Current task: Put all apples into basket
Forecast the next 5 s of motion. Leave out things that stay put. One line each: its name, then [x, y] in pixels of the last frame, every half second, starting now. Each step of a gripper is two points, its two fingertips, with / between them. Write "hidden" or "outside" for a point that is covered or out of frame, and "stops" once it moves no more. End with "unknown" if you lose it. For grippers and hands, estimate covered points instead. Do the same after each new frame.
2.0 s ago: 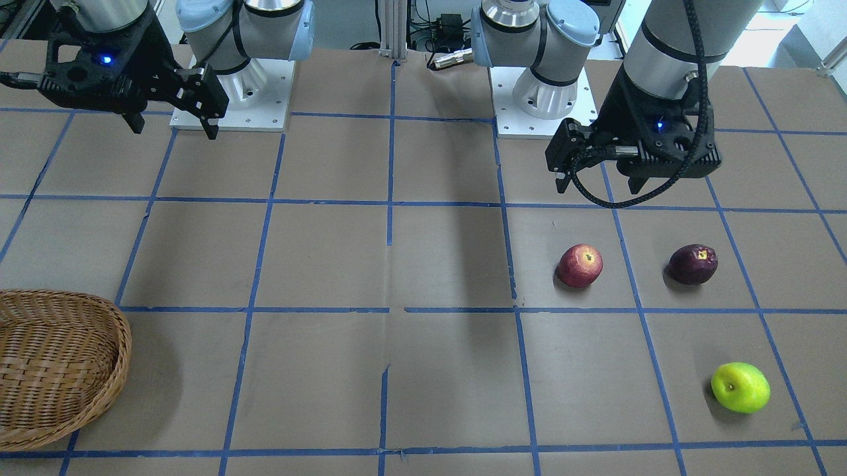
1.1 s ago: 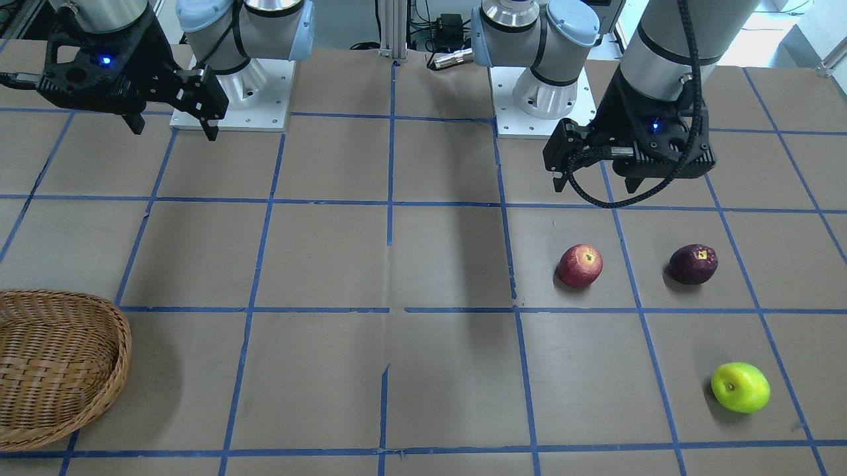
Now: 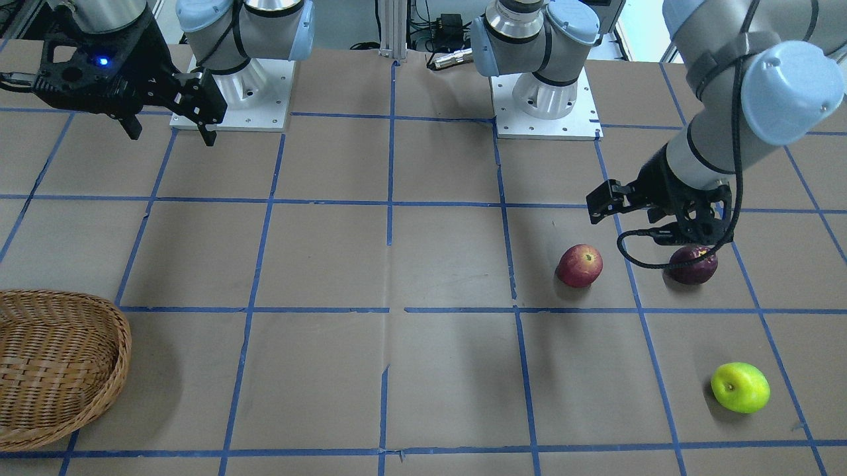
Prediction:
red apple: [580, 266] [580, 266] [580, 266] [580, 266] [580, 266] [580, 266] [564, 268] [499, 286] [402, 316] [393, 321] [392, 324]
robot's left gripper: [648, 225]/[596, 225] [643, 256]/[598, 253] [622, 263]/[580, 260] [607, 266]/[567, 263] [598, 268]/[560, 265] [597, 277]/[563, 275] [564, 278]/[529, 278] [476, 298]/[435, 299] [422, 316]/[380, 317] [417, 318]/[369, 320] [520, 310]/[467, 314]
robot's right gripper: [210, 142]/[141, 135] [211, 143]/[142, 136] [210, 142]/[141, 135] [210, 142]/[141, 135] [211, 143]/[142, 136] [212, 143]/[143, 137] [211, 144]/[142, 137] [210, 148]/[141, 141] [210, 152]/[141, 145] [215, 169]/[148, 163] [220, 193]/[156, 187]

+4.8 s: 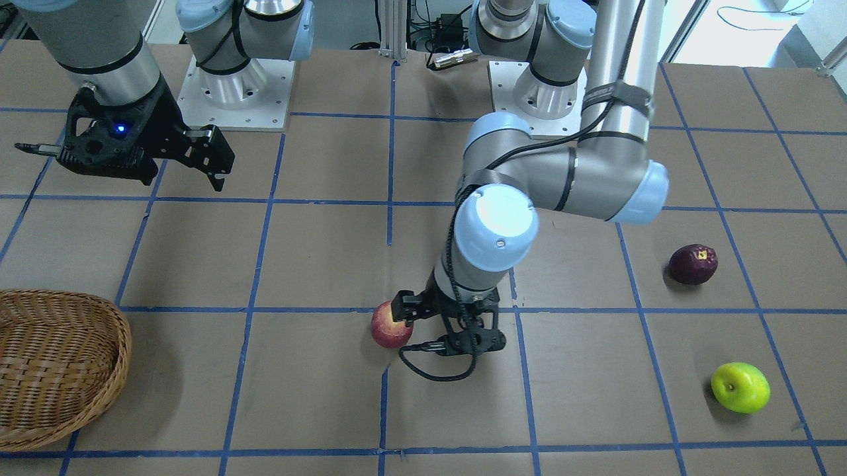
red apple: [392, 324] [392, 324] [392, 324] [392, 324] [392, 324] [392, 324] [379, 324] [342, 324] [154, 312] [36, 316] [21, 341]
dark purple apple: [692, 264] [692, 264] [692, 264] [692, 265] [693, 267] [693, 270] [673, 278] [614, 298] [496, 304] [420, 312] [405, 322]
robot's left gripper: [467, 317]/[414, 321] [636, 295]/[581, 298] [726, 267]/[677, 268] [733, 269]/[689, 267] [709, 266]/[667, 263] [705, 267]/[668, 264] [706, 279]/[665, 272] [633, 295]/[587, 286] [507, 302]/[462, 295] [432, 310]/[390, 305] [420, 315]/[373, 311]
robot's right gripper: [219, 186]/[154, 180] [239, 222]/[179, 212] [325, 279]/[271, 265] [387, 312]/[338, 294] [410, 321]/[364, 303] [417, 326]/[372, 310] [409, 329]/[372, 316] [366, 323]/[326, 306] [181, 308]/[135, 292] [33, 310]/outside [21, 344]/outside

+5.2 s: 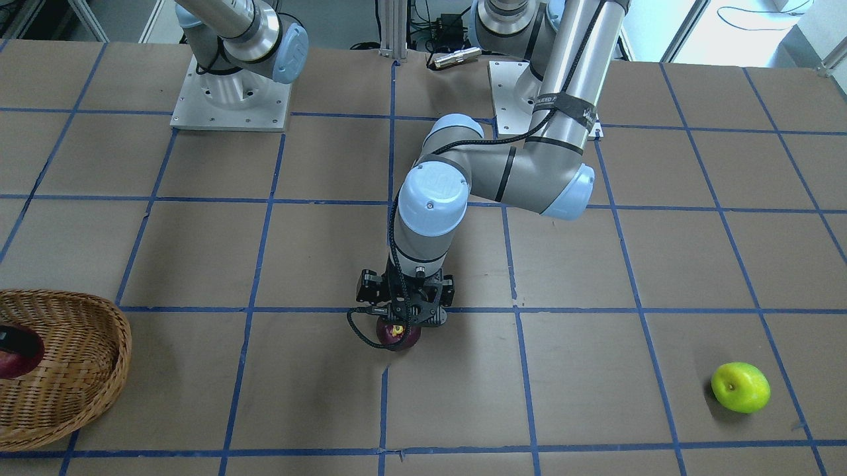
red apple: [13, 353] [20, 357] [27, 362] stops
dark purple apple: [398, 327] [398, 324] [397, 322] [397, 321] [397, 321] [397, 321] [397, 321] [399, 323] [323, 320] [221, 315] hidden
green apple: [740, 387] [740, 387] [740, 387] [740, 387] [740, 387] [740, 387] [738, 387] [716, 384] [638, 368] [540, 347] [428, 337]
robot's left gripper: [426, 313]/[376, 310] [517, 317]/[458, 313] [700, 340]/[643, 333] [778, 355]/[729, 342] [773, 372]/[731, 360] [762, 386]/[722, 374] [762, 391]/[723, 380] [747, 389]/[712, 380] [655, 359]/[617, 353] [528, 335]/[486, 336] [435, 326]/[393, 328]
robot's right gripper: [28, 351]/outside [39, 359]/outside [41, 352]/outside [177, 337]/[123, 320] [356, 322]/[307, 301] [414, 327]/[368, 304] [418, 327]/[375, 305] [423, 324]/[383, 305] [395, 322]/[357, 304] [214, 308]/[170, 289] [23, 293]/outside

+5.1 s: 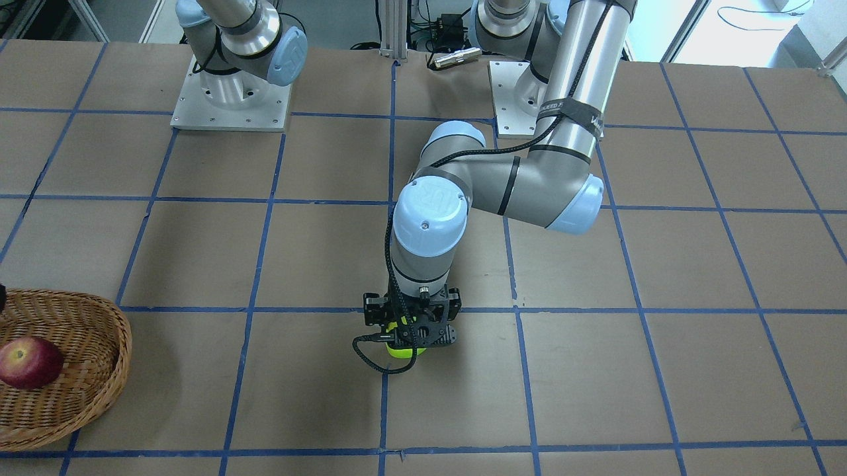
robot's left gripper: [428, 327]/[386, 330] [419, 324]/[368, 326] [492, 306]/[434, 306] [592, 250]/[528, 246] [626, 220]/[559, 214] [621, 222]/[554, 217] [632, 208]/[566, 208] [637, 196]/[571, 198] stops
robot's right gripper: outside outside outside outside outside outside [119, 291]/[61, 277] [298, 314]/[244, 297] [396, 331]/[345, 318] [425, 317]/[376, 309] [423, 323]/[376, 316]

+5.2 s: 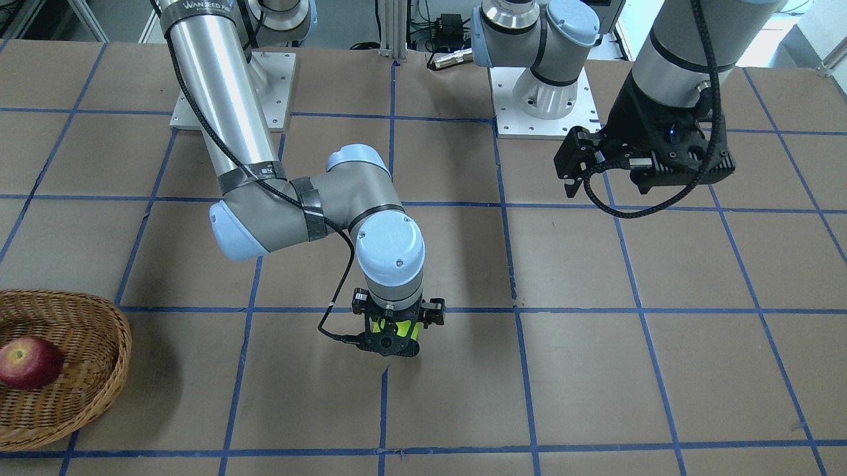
green apple: [396, 328] [265, 329] [135, 330] [72, 338] [57, 351] [59, 355] [81, 347] stops
robot's right gripper: [413, 328]/[369, 324] [378, 336]/[336, 330] [199, 332]/[149, 320] [80, 336]/[29, 327] [72, 356]/[24, 347] [85, 360]/[40, 351] [82, 356]/[24, 344] [65, 252]/outside [182, 171]/[109, 158] [226, 140]/[159, 130] [237, 139]/[173, 130]

